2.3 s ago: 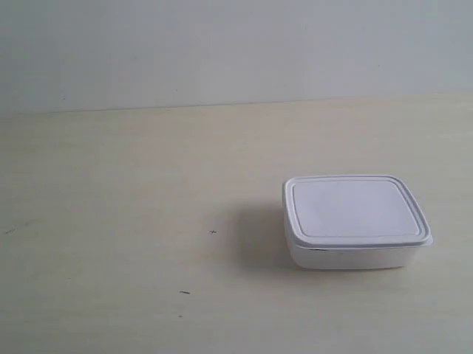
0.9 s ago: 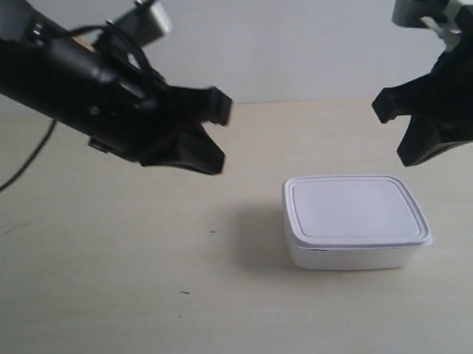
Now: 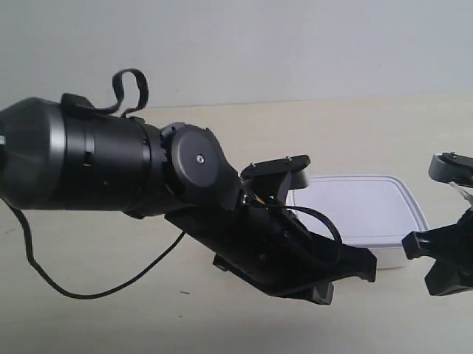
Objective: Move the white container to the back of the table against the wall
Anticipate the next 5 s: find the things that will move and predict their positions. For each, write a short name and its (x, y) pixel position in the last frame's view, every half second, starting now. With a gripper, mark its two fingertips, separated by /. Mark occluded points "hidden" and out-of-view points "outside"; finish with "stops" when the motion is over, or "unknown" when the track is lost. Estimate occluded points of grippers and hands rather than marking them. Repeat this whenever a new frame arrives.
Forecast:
white lidded plastic container: (356, 221) (356, 221) (354, 220) (351, 217) (345, 207) (339, 190) (332, 172) (326, 154) (321, 142) (318, 133) (316, 126)
robot's left gripper: (334, 297)/(335, 297) (345, 302)/(346, 302) (352, 276)/(352, 276) (343, 278)/(343, 278) (336, 258)/(337, 258) (327, 227)/(327, 227) (321, 195)/(321, 195) (304, 177)/(304, 177) (298, 160)/(299, 160) (289, 154)/(290, 154) (288, 146)/(289, 146)
robot's right gripper: (428, 287)/(428, 287) (415, 288)/(415, 289) (416, 270)/(417, 270) (406, 261)/(407, 261) (403, 241)/(403, 241) (393, 225)/(393, 225) (375, 197)/(376, 197) (365, 177)/(365, 177) (357, 165)/(357, 165) (351, 153)/(351, 153) (346, 145)/(347, 145)

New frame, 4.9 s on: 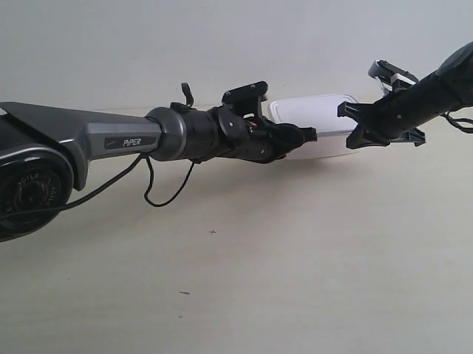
white lidded plastic container: (316, 127) (315, 123) (311, 116) (308, 109) (307, 106) stops
robot's left gripper: (291, 146)/(292, 146) (286, 142)/(286, 142) (290, 143)/(291, 142) (281, 140)/(281, 140) (281, 140)/(281, 140) (281, 140)/(281, 140) (276, 138)/(276, 138) (281, 134)/(282, 134) (281, 115)/(281, 115) (231, 90)/(231, 90) (128, 103)/(129, 103)
robot's right gripper: (346, 145)/(347, 146) (341, 145)/(341, 145) (321, 130)/(321, 130) (318, 125)/(318, 125) (309, 125)/(309, 125) (310, 120)/(310, 120) (315, 127)/(315, 127) (314, 121)/(314, 121) (331, 85)/(331, 85) (393, 103)/(393, 103) (446, 129)/(447, 129)

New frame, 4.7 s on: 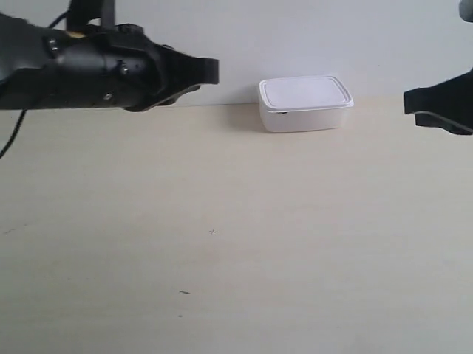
robot's left gripper: (200, 82)/(201, 82) (65, 117)/(66, 117) outside outside outside outside outside outside outside outside outside
robot's right gripper: (416, 117)/(416, 117) (462, 155)/(462, 155) outside outside outside outside outside outside stops

